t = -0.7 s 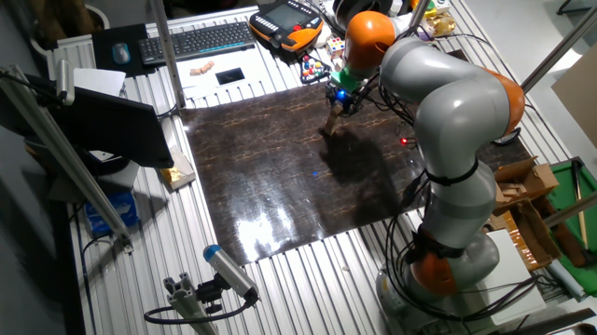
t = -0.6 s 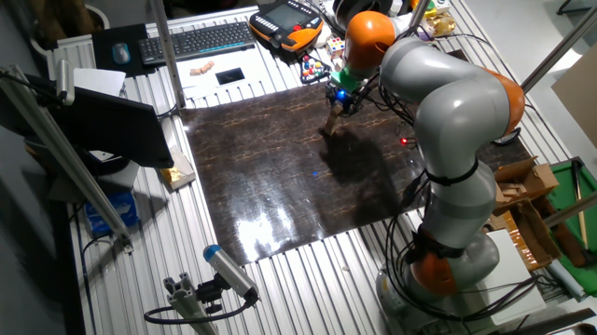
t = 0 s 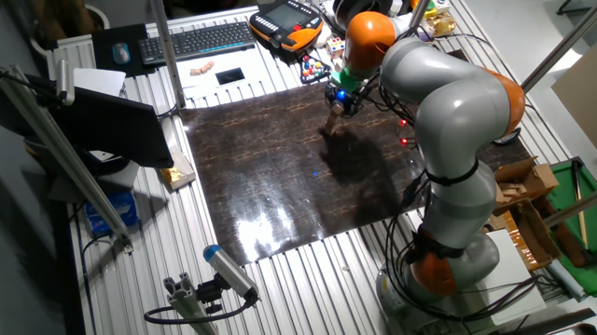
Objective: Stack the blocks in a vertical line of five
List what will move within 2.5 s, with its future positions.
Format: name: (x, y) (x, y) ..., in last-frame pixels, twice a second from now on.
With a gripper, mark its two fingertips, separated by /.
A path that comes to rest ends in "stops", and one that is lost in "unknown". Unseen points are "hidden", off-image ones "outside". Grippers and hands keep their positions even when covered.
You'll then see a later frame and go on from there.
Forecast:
gripper: (331, 106)/(340, 114) (330, 102)/(343, 113) (335, 98)/(344, 105) (340, 100)/(340, 100) stops

